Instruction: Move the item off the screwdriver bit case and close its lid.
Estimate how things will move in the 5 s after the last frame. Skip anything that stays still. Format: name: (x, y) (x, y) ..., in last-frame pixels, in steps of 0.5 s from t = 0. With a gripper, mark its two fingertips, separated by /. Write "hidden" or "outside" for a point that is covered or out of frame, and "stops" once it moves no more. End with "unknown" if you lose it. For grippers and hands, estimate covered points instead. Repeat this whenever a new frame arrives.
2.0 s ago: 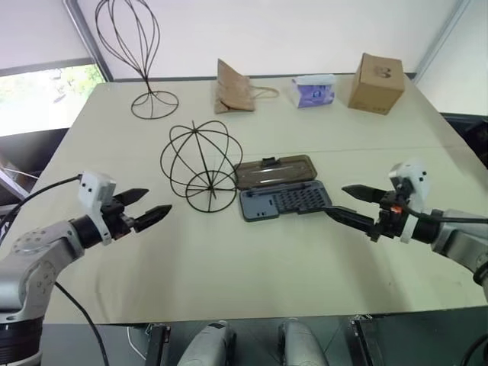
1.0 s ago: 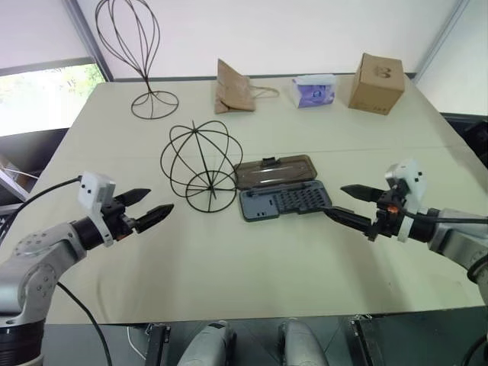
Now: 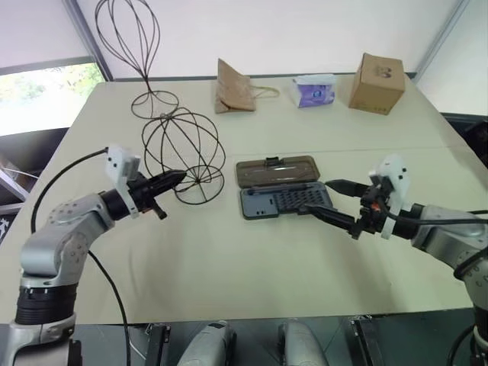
round black wire stand: (185, 154) (163, 140) (106, 145) (88, 161) (82, 160) (82, 160) (76, 162) (70, 164) (63, 167) (63, 167) (69, 164)
screwdriver bit case with tinted lid: (281, 188) (281, 188) (281, 188) (281, 188) (281, 188) (281, 188) (278, 187) (275, 186) (271, 185) (279, 192) (279, 198)
left gripper: (186, 172)/(187, 175) (144, 140)/(146, 143) (75, 138)/(79, 140) (53, 169)/(72, 170) (77, 154)/(110, 159) (117, 132)/(147, 142) (168, 119)/(192, 135) (211, 149)/(226, 169) (204, 154)/(220, 178) (197, 162)/(217, 183) (204, 170)/(223, 190)
right gripper: (325, 183)/(304, 206) (321, 184)/(301, 207) (316, 181)/(297, 206) (314, 181)/(295, 204) (320, 176)/(300, 199) (326, 170)/(305, 192) (334, 165)/(310, 185) (339, 150)/(313, 165) (308, 149)/(289, 169) (307, 152)/(296, 165) (314, 177)/(309, 183)

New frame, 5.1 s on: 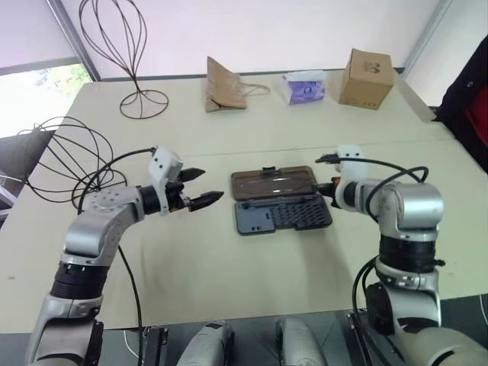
screwdriver bit case with tinted lid: (279, 200) (276, 201) (274, 200) (273, 199) (275, 202) (279, 210) (275, 215) (268, 219) (265, 223) stops
left gripper: (206, 172)/(224, 192) (207, 173)/(225, 194) (206, 174)/(225, 195) (203, 175)/(223, 196) (204, 174)/(223, 195) (207, 174)/(226, 195) (208, 177)/(226, 198) (210, 178)/(228, 199) (210, 176)/(229, 199) (208, 175)/(226, 197) (217, 197)/(229, 212)
right gripper: (316, 183)/(312, 188) (309, 179)/(303, 184) (304, 169)/(298, 175) (303, 168)/(297, 173) (310, 180)/(305, 185) (307, 178)/(302, 182) (308, 185)/(304, 190) (306, 193)/(303, 197) (300, 194)/(296, 199) (327, 167)/(312, 183) (353, 129)/(324, 156)

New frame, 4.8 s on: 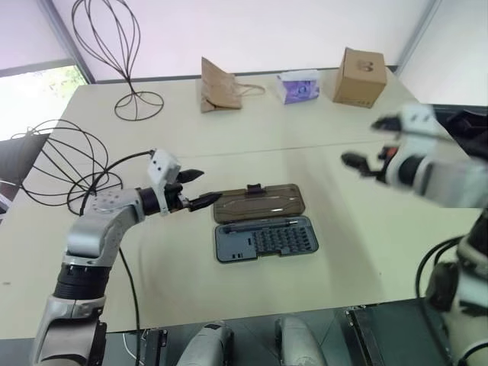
round black wire stand: (66, 166) (69, 165) (74, 163) stops
screwdriver bit case with tinted lid: (263, 223) (265, 223) (269, 223) (268, 224) (268, 225) (271, 223) (271, 217) (271, 216) (271, 216) (271, 216) (273, 229)
left gripper: (204, 172)/(223, 194) (237, 235)/(238, 239) (234, 248)/(234, 251) (235, 248)/(235, 251) (237, 249)/(237, 252) (236, 243)/(236, 246) (234, 229)/(235, 232) (208, 174)/(210, 177) (221, 184)/(222, 186) (232, 187)/(233, 189) (241, 215)/(241, 218)
right gripper: (371, 126)/(342, 157) (326, 133)/(297, 153) (308, 159)/(287, 182) (288, 170)/(270, 190) (282, 181)/(270, 193) (287, 184)/(283, 191) (288, 178)/(290, 186) (288, 178)/(291, 186) (286, 177)/(290, 186) (287, 163)/(286, 190) (323, 128)/(313, 161)

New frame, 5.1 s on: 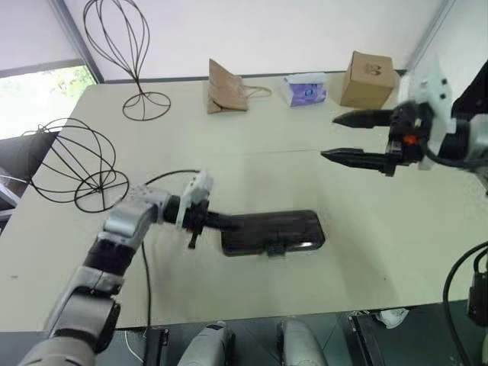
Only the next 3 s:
round black wire stand: (75, 164) (83, 159) (83, 159) (83, 159) (85, 161) (96, 157) (89, 162)
left gripper: (242, 223)/(242, 226) (253, 178)/(253, 180) (269, 199)/(268, 202) (269, 213)/(268, 215) (270, 213)/(269, 215) (278, 213)/(278, 215) (271, 213)/(271, 215)
right gripper: (332, 120)/(320, 153) (283, 247)/(281, 252) (273, 255)/(272, 259) (268, 255)/(266, 259) (266, 256)/(265, 260) (276, 249)/(274, 253) (268, 246)/(267, 249)

